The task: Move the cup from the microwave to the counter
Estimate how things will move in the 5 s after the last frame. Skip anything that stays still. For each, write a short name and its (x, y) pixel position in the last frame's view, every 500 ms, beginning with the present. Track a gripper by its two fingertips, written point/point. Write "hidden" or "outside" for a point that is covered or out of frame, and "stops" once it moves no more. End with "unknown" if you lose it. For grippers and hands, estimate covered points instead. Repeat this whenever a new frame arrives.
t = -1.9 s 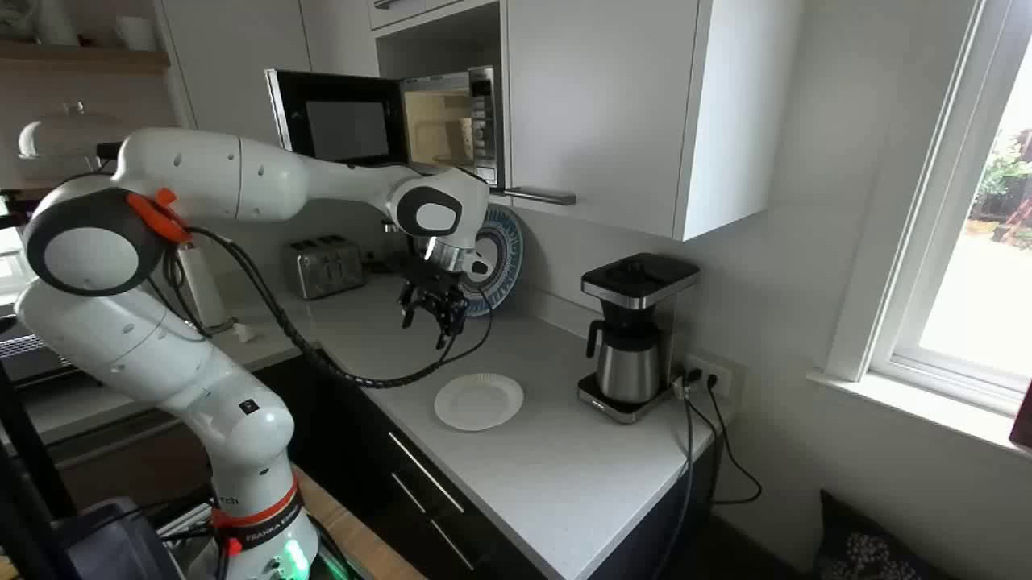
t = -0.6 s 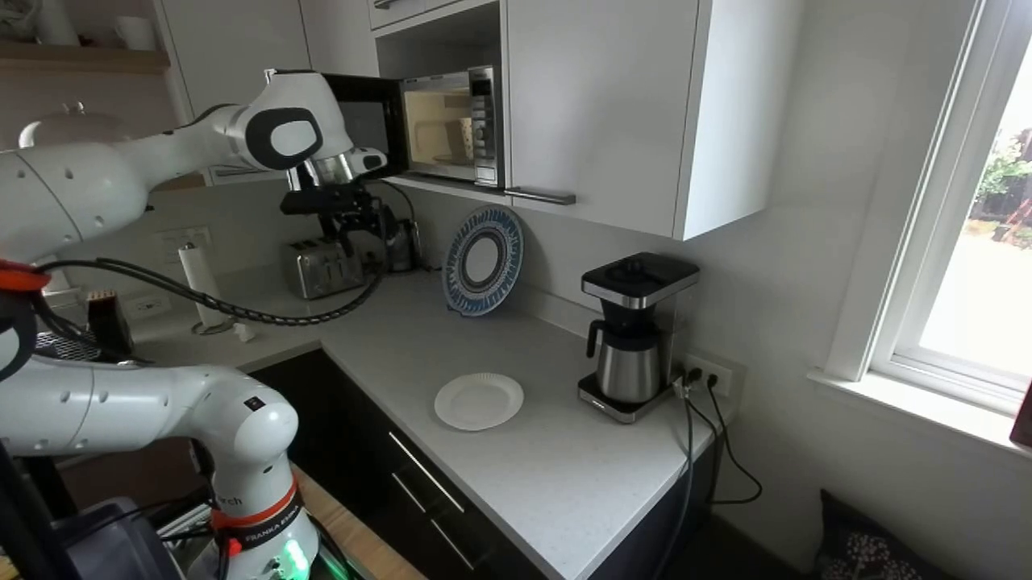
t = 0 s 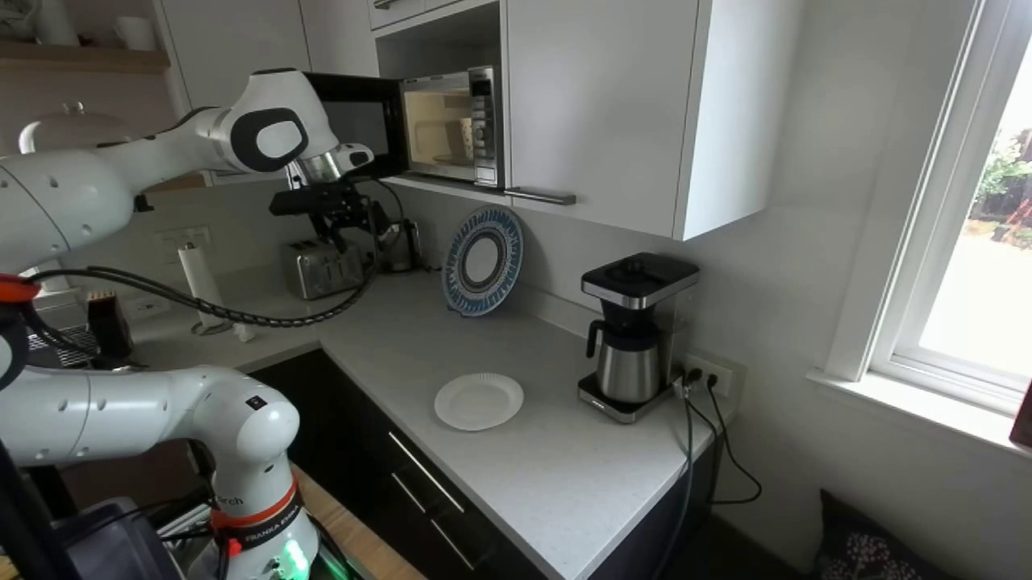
gripper: (386, 251)/(350, 254) (384, 204)/(350, 207) (394, 167)/(362, 172) (416, 154)/(386, 157) (422, 151)/(391, 154) (439, 153)/(412, 154) (443, 148)/(418, 148) (454, 147)/(430, 147) (460, 143)/(437, 143) stops

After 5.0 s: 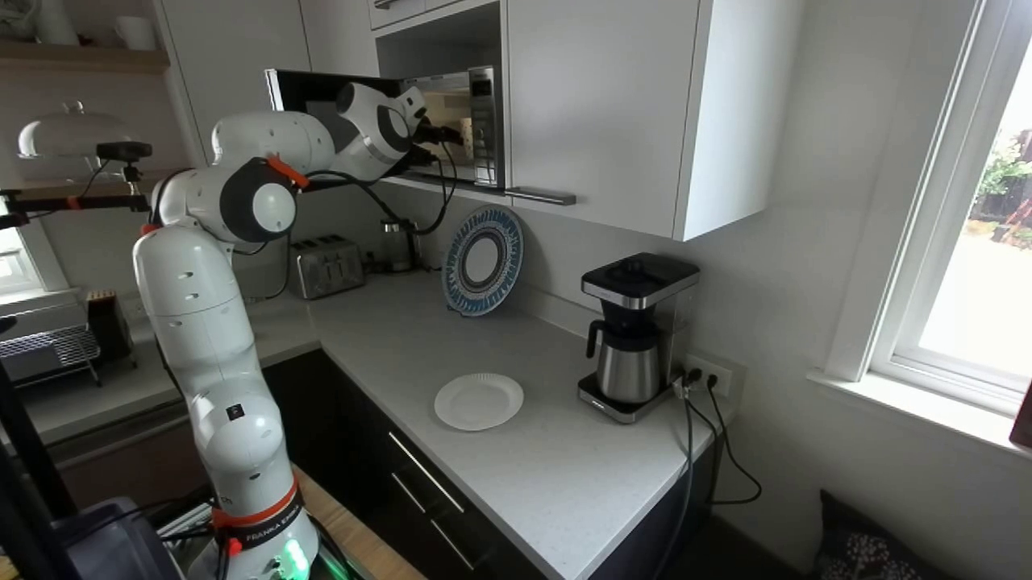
gripper: (463, 141)/(440, 142) (466, 141)/(444, 141) (473, 143)/(451, 144) (475, 146)/(453, 147) (478, 147)/(458, 149) (482, 149)/(462, 152) stops

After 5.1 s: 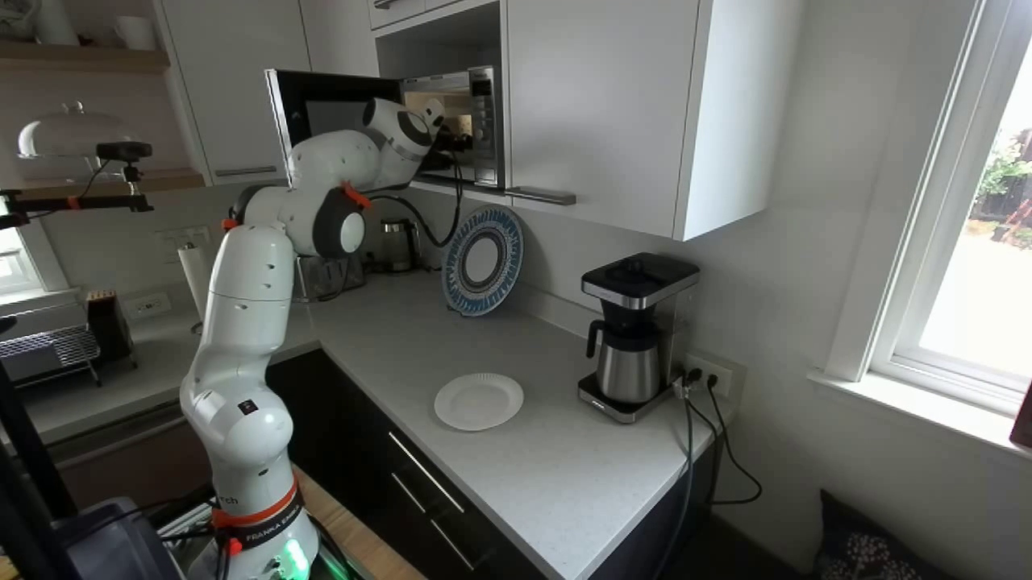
patterned paper cup: (469, 134) (466, 131) (460, 128) (454, 129) (450, 130) (447, 139) (444, 149) (453, 173) (465, 202) (478, 229) (481, 240)
gripper: (483, 148)/(470, 150) (476, 145)/(464, 147) (467, 144)/(454, 145) (462, 147)/(447, 146) (461, 146)/(447, 146) (458, 164)/(444, 163) (454, 168)/(439, 167) (455, 195)/(442, 193) (470, 220)/(460, 219) (475, 254)/(471, 249) (477, 266)/(474, 259)

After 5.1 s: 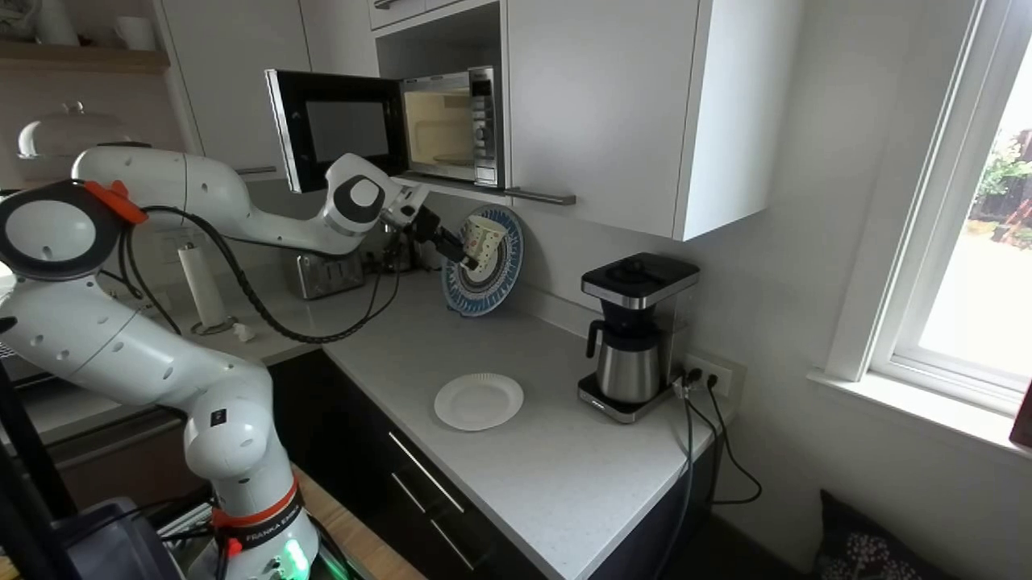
patterned paper cup: (482, 243) (488, 261) (504, 301) (525, 336) (540, 349) (546, 361) (558, 386) (569, 398) (573, 401) (567, 399) (561, 397)
gripper: (477, 266)/(474, 259) (482, 282)/(482, 275) (495, 321)/(497, 312) (519, 358)/(522, 347) (529, 367)/(532, 357) (535, 379)/(540, 368) (548, 408)/(555, 394) (562, 421)/(569, 405) (571, 424)/(578, 406) (566, 424)/(577, 401) (561, 410)/(571, 388)

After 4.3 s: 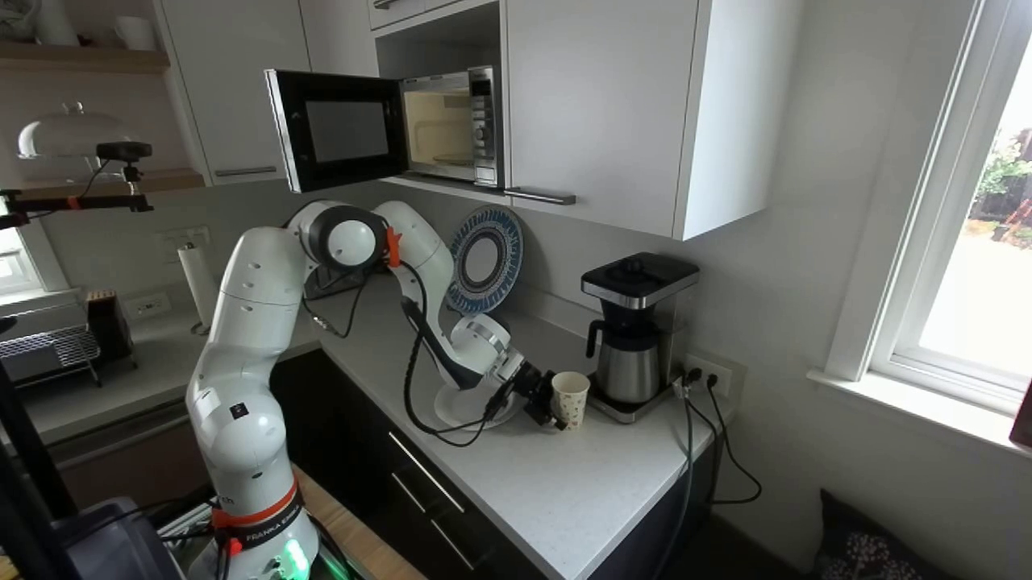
patterned paper cup: (569, 400) (563, 397) (556, 395) (553, 388) (551, 400) (549, 406) stops
gripper: (566, 426)/(577, 403) (564, 415)/(573, 394) (555, 396)/(565, 375) (551, 380)/(559, 362) (546, 392)/(556, 373) (542, 416)/(557, 394) (536, 423)/(553, 401) (530, 422)/(546, 402) (522, 408)/(536, 389) (524, 389)/(534, 373) (534, 366)/(538, 356)

